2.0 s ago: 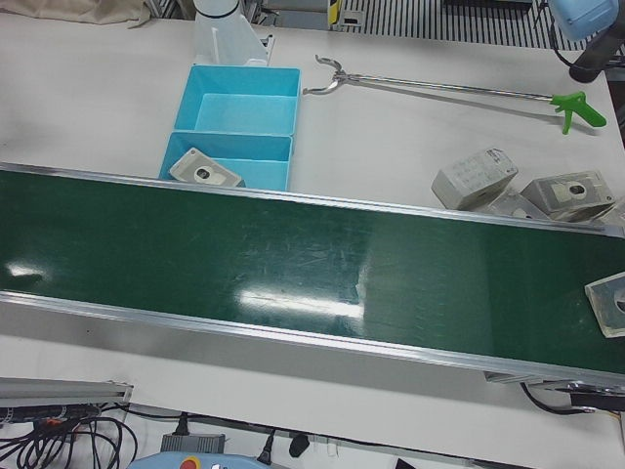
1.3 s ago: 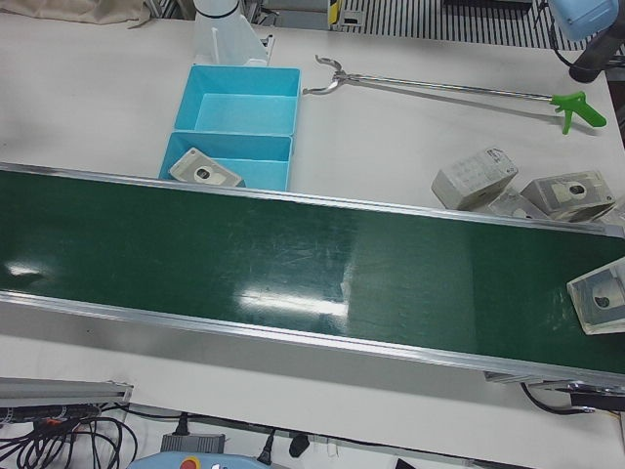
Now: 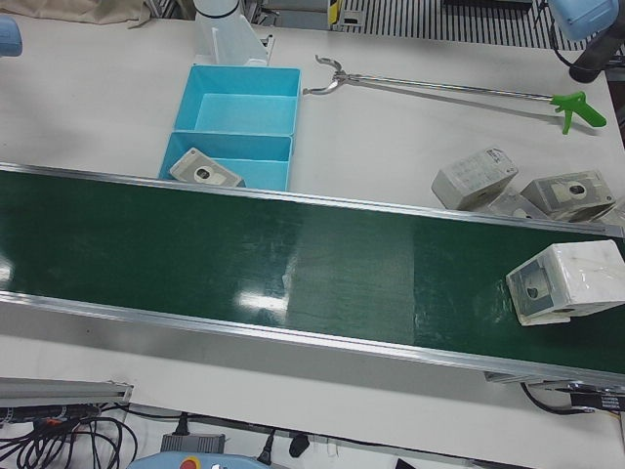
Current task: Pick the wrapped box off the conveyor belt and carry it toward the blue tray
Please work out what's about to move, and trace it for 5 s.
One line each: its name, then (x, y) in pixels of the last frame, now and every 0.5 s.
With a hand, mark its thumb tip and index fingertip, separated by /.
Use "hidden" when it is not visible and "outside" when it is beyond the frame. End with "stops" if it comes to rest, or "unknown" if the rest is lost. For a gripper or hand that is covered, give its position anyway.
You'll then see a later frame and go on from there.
white plastic-wrapped box: (565, 282) (547, 280) (528, 277) (508, 275) (486, 273) (467, 270) (447, 268) (429, 266) (410, 264) (392, 262) (374, 260)

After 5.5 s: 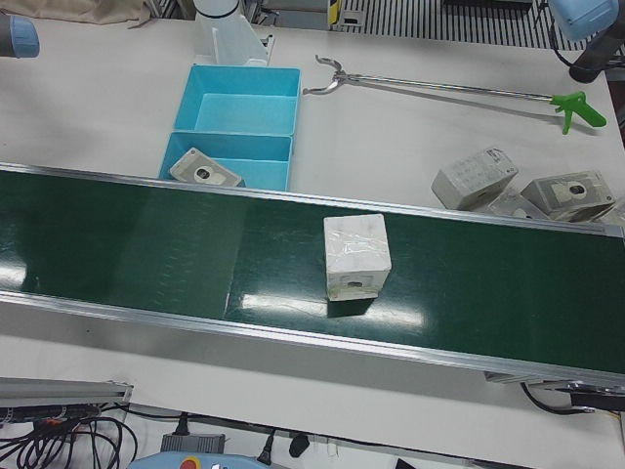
white plastic-wrapped box: (356, 258) (331, 254) (306, 251) (285, 249) (264, 247) (246, 245) (230, 243) (211, 241) (192, 238) (172, 236) (154, 234)
five-fingered robot hand: outside outside outside outside (15, 182)/(0, 264) (15, 181)/(0, 264) (15, 181)/(0, 264) (15, 185)/(0, 267) (15, 188)/(0, 269) (15, 173)/(0, 266) (15, 167)/(0, 265)

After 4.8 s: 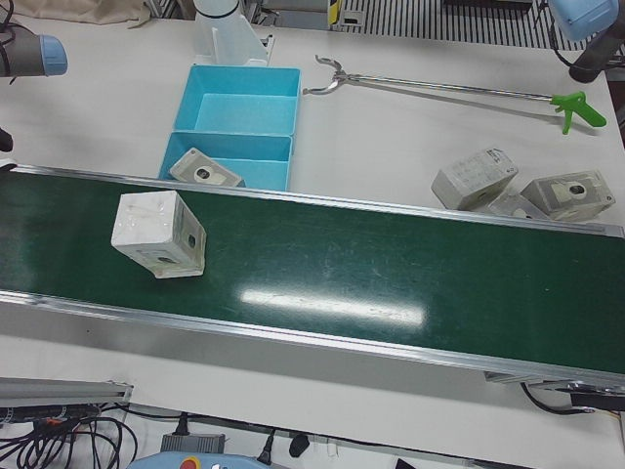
white plastic-wrapped box: (161, 234) (144, 233) (126, 231) (108, 228) (89, 226) (71, 224) (56, 222) (54, 216) (60, 209) (86, 153) (117, 103)
five-fingered robot hand: (15, 165)/(0, 264) (16, 168)/(0, 265) (17, 172)/(1, 267) (23, 175)/(8, 266) (34, 178)/(19, 262) (41, 181)/(27, 258) (39, 182)/(27, 255) (41, 176)/(25, 238) (43, 167)/(23, 214) (59, 112)/(46, 150) (83, 65)/(77, 98)

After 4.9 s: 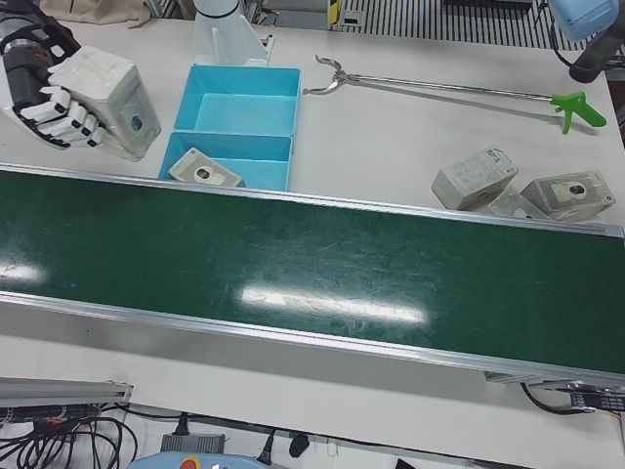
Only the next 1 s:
white plastic-wrapped box: (109, 103) (142, 106) (174, 110)
five-fingered robot hand: (74, 64)/(66, 95) (114, 70)/(113, 111) (153, 76)/(159, 127)

